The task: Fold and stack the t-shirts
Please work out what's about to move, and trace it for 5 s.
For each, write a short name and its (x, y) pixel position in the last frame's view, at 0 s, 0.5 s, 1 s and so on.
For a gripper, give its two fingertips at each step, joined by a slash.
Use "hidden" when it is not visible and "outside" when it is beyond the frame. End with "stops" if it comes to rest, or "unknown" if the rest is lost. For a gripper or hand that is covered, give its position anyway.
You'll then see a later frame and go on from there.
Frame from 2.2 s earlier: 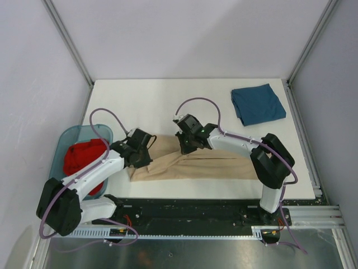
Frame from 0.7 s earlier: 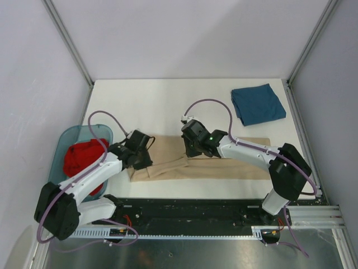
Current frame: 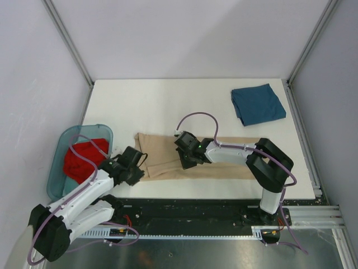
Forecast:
tan t-shirt: (201, 158) (201, 158) (202, 157) (200, 150) (200, 137) (197, 134) (195, 133) (191, 132) (186, 136) (181, 140) (180, 141)
robot's left gripper: (139, 179)/(142, 176) (136, 185)/(141, 179) (139, 174)/(142, 170) (141, 140)/(142, 139) (148, 106)/(150, 105) (148, 98)/(154, 93) (139, 95)/(149, 88) (138, 95)/(148, 88) (139, 108)/(149, 101) (136, 132)/(148, 125) (152, 171)/(160, 168)
robot's right gripper: (184, 167)/(184, 167) (182, 163)/(182, 163) (186, 155)/(186, 155) (197, 147)/(197, 147) (211, 143)/(211, 143) (216, 147)/(217, 147) (206, 168)/(208, 167) (208, 180)/(211, 179) (205, 183)/(205, 183) (166, 193)/(168, 192) (184, 176)/(193, 175)

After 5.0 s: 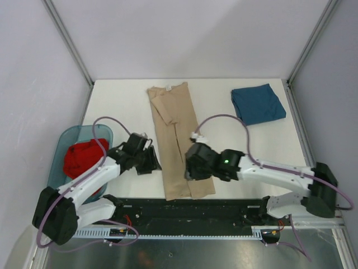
tan t-shirt: (180, 141) (180, 141) (180, 141) (180, 141) (180, 141) (180, 141) (180, 145) (179, 136) (178, 126) (177, 123) (177, 123)
robot's left gripper: (152, 171)/(161, 169) (162, 193)/(170, 191) (162, 198)/(170, 195) (163, 198)/(168, 197) (165, 199)/(168, 198) (167, 199)/(167, 199) (166, 198)/(166, 198) (163, 173)/(163, 173) (161, 135)/(161, 135) (158, 129)/(158, 129) (149, 128)/(159, 122)
robot's right gripper: (186, 176)/(194, 175) (214, 185)/(221, 186) (214, 191)/(221, 192) (212, 190)/(218, 191) (211, 191)/(217, 192) (211, 192)/(212, 192) (211, 196)/(211, 196) (203, 166)/(203, 166) (195, 131)/(195, 131) (194, 123)/(194, 123) (194, 115)/(200, 117)

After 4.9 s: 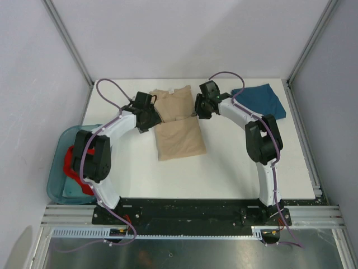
tan t-shirt: (177, 123) (177, 123) (178, 122) (178, 122) (178, 122) (178, 122) (178, 122) (178, 123) (180, 133) (182, 141) (182, 141)
robot's left gripper: (149, 129)/(159, 123) (160, 128)/(160, 128) (161, 125)/(161, 125) (152, 121)/(159, 118) (160, 145)/(162, 144) (159, 156)/(161, 155) (160, 157)/(163, 156) (164, 159)/(164, 159) (158, 163)/(158, 163) (152, 178)/(156, 177) (152, 180)/(157, 178)
robot's right gripper: (193, 116)/(199, 118) (191, 120)/(191, 120) (196, 122)/(196, 122) (197, 119)/(200, 120) (203, 142)/(206, 142) (206, 149)/(209, 149) (207, 148)/(207, 148) (207, 149)/(207, 149) (209, 160)/(209, 160) (209, 174)/(210, 175) (209, 176)/(212, 177)

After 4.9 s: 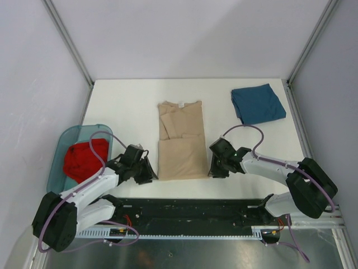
tan t-shirt: (182, 141) (182, 141) (182, 141) (182, 142) (182, 142) (182, 144) (185, 151) (187, 142) (186, 133) (187, 121) (188, 120)
robot's left gripper: (152, 180)/(157, 178) (155, 179)/(159, 177) (156, 179)/(160, 177) (158, 179)/(160, 177) (161, 179)/(161, 178) (160, 180)/(160, 180) (159, 185)/(159, 185) (161, 167)/(161, 167) (161, 121)/(161, 121) (168, 106)/(168, 106) (168, 105)/(168, 105)
robot's right gripper: (209, 175)/(212, 176) (207, 177)/(210, 177) (207, 177)/(210, 178) (207, 177)/(210, 177) (206, 177)/(209, 177) (208, 179)/(208, 179) (209, 186)/(209, 186) (213, 167)/(213, 167) (210, 121)/(210, 121) (206, 105)/(206, 105) (208, 105)/(208, 105)

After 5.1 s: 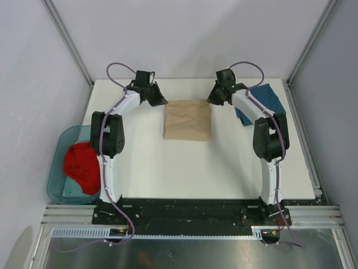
tan t-shirt: (188, 120) (189, 119) (190, 119) (190, 118) (190, 118) (190, 118) (190, 118) (190, 118) (184, 124) (174, 134) (168, 141)
robot's left gripper: (167, 103)/(167, 103) (171, 97)/(171, 97) (170, 101)/(175, 99) (165, 105)/(168, 104) (171, 127)/(171, 127) (171, 127)/(171, 126) (163, 130)/(168, 128) (166, 135)/(169, 133) (164, 139)/(164, 139) (149, 153)/(149, 153) (146, 160)/(146, 160)
robot's right gripper: (209, 102)/(209, 102) (214, 104)/(214, 104) (214, 104)/(216, 105) (213, 104)/(217, 106) (211, 112)/(214, 114) (211, 108)/(215, 110) (210, 111)/(213, 113) (210, 111)/(214, 113) (206, 112)/(211, 113) (202, 120)/(210, 122) (240, 120)/(245, 122)

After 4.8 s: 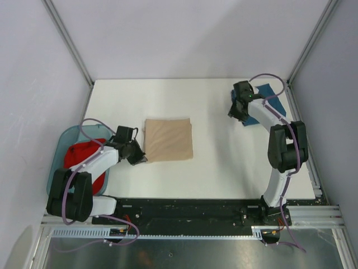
folded blue t-shirt: (257, 104) (257, 104) (255, 107) (253, 110) (246, 117) (237, 124) (230, 129) stops
robot's right gripper: (232, 117)/(238, 120) (244, 118)/(249, 119) (245, 122)/(249, 123) (246, 124)/(246, 124) (228, 133)/(228, 133) (214, 147)/(219, 148) (197, 121)/(205, 123) (186, 123)/(195, 124) (183, 125)/(191, 126) (184, 126)/(187, 127) (185, 127)/(186, 128)

